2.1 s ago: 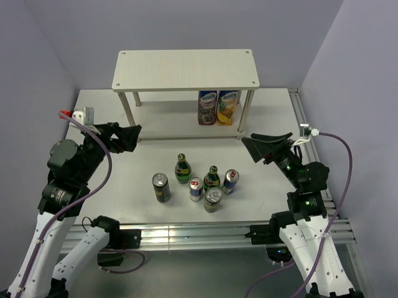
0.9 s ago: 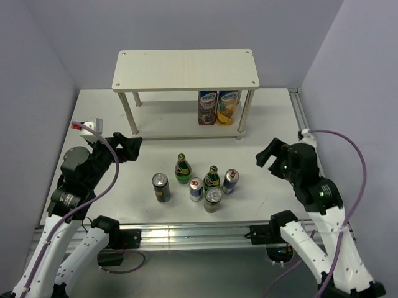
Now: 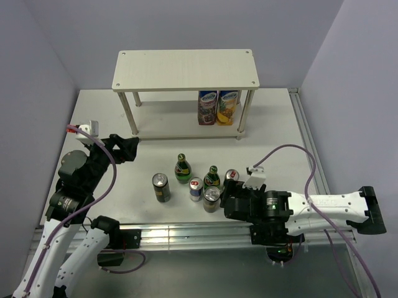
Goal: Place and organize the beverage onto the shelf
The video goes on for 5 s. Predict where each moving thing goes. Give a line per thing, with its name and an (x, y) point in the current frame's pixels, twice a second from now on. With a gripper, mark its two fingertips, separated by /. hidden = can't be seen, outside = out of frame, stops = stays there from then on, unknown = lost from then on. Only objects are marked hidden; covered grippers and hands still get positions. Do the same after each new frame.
blue and silver Red Bull can: (231, 181) (231, 181) (234, 176) (234, 173) (235, 166) (238, 132) hidden hidden hidden (240, 50) (240, 50)
robot's right gripper: (223, 195)/(244, 197) (225, 191)/(244, 196) (225, 176)/(243, 182) (223, 170)/(240, 175) (224, 168)/(236, 170) (225, 126)/(240, 128) (227, 67)/(244, 68) (226, 52)/(242, 51) (232, 55)/(247, 57) (229, 58)/(247, 61) (225, 61)/(248, 65)

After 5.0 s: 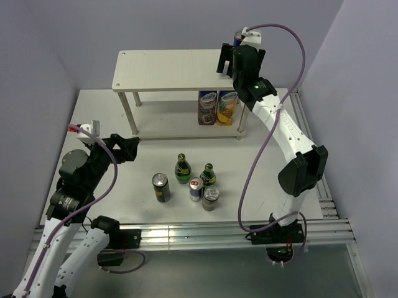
black can with yellow band: (211, 198) (211, 198) (211, 198) (211, 198) (211, 198) (210, 195) (210, 194) (211, 190) (202, 188) (185, 123) (158, 63)
robot's right gripper: (225, 61)/(248, 65) (226, 77)/(250, 80) (213, 148)/(236, 147) (202, 206)/(224, 200) (210, 211)/(231, 209) (203, 201)/(223, 199) (200, 196)/(220, 194) (202, 190)/(217, 189) (198, 198)/(214, 195) (172, 112)/(191, 109) (148, 73)/(166, 68)

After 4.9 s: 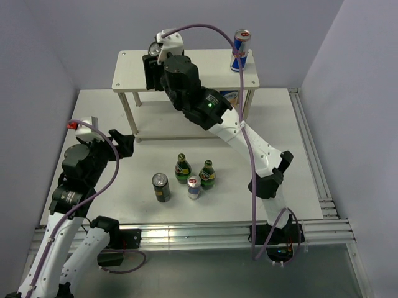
black can with yellow band: (159, 63) (155, 66) (160, 62) (160, 59) (157, 52) stops
robot's left gripper: (112, 138)/(133, 135) (111, 138)/(132, 136) (110, 138)/(131, 135) (110, 138)/(131, 135) (110, 138)/(131, 135) (110, 138)/(131, 135) (109, 138)/(130, 135) (121, 148)/(142, 146) (146, 173)/(169, 170) (149, 190)/(173, 186) (147, 191)/(169, 187)
robot's right gripper: (147, 69)/(166, 64) (146, 71)/(163, 67) (153, 64)/(169, 60) (149, 63)/(166, 59) (147, 70)/(166, 66) (148, 75)/(171, 69) (154, 92)/(178, 85) (194, 137)/(218, 131) (208, 165)/(231, 160) (224, 170)/(246, 167) (228, 171)/(248, 169)

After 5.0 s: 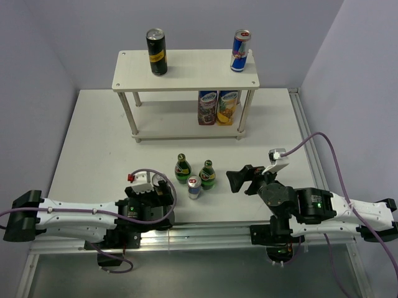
black can with yellow band: (160, 188) (157, 185) (154, 175) hidden hidden hidden (134, 55) stops
robot's left gripper: (147, 191)/(169, 187) (151, 182)/(170, 179) (153, 174)/(167, 173) (132, 91)/(149, 87) (127, 56)/(145, 54) (125, 55)/(141, 53) (122, 59)/(147, 56) (115, 60)/(142, 56) (111, 69)/(138, 66) (116, 105)/(141, 104) (117, 110)/(142, 110)
robot's right gripper: (228, 171)/(248, 169) (227, 174)/(248, 171) (229, 175)/(250, 172) (230, 174)/(250, 172) (227, 179)/(248, 176) (227, 179)/(247, 177) (226, 179)/(247, 177) (226, 179)/(247, 177) (224, 182)/(244, 179) (193, 221)/(212, 208) (183, 200)/(203, 193)

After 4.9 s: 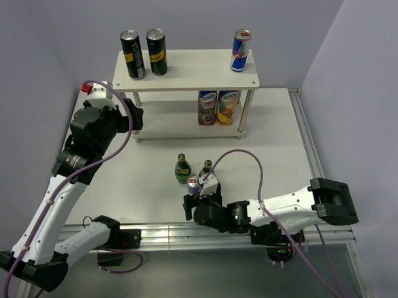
blue and silver Red Bull can: (194, 187) (193, 186) (192, 184) (198, 159) (206, 99) (212, 64) (219, 55) (220, 52) stops
robot's left gripper: (117, 110)/(142, 110) (117, 110)/(141, 110) (117, 112)/(142, 111) (115, 113)/(140, 112) (112, 114)/(137, 112) (112, 115)/(136, 113) (113, 115)/(137, 114) (113, 115)/(137, 113) (111, 115)/(135, 113) (112, 116)/(136, 114) (157, 150)/(179, 154)
robot's right gripper: (184, 203)/(204, 195) (179, 193)/(199, 186) (182, 185)/(195, 182) (174, 184)/(188, 178) (197, 101)/(214, 100) (204, 67)/(220, 66) (214, 60)/(229, 61) (209, 62)/(228, 63) (209, 69)/(228, 70) (208, 94)/(228, 94) (217, 143)/(235, 142)

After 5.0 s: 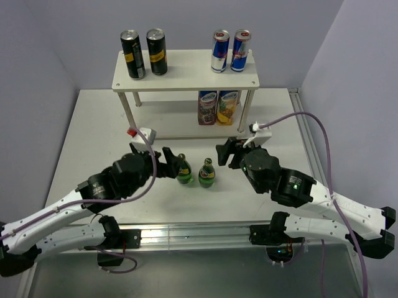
green glass bottle: (183, 169) (183, 169) (183, 169) (180, 164) (178, 158) (171, 144) (153, 119) hidden hidden hidden (149, 110)
robot's left gripper: (160, 153)/(182, 157) (173, 170)/(195, 174) (172, 175)/(193, 177) (173, 169)/(193, 170) (172, 160)/(187, 160) (163, 152)/(179, 152) (148, 127)/(164, 124) (145, 120)/(160, 117) (145, 116)/(160, 113) (145, 119)/(160, 115) (145, 120)/(164, 115)
robot's right gripper: (218, 145)/(236, 144) (231, 156)/(248, 156) (232, 160)/(249, 160) (228, 163)/(245, 163) (227, 165)/(244, 165) (227, 165)/(244, 165) (231, 165)/(248, 165) (232, 166)/(248, 166) (231, 167)/(248, 167) (234, 167)/(250, 168) (235, 168)/(251, 169)

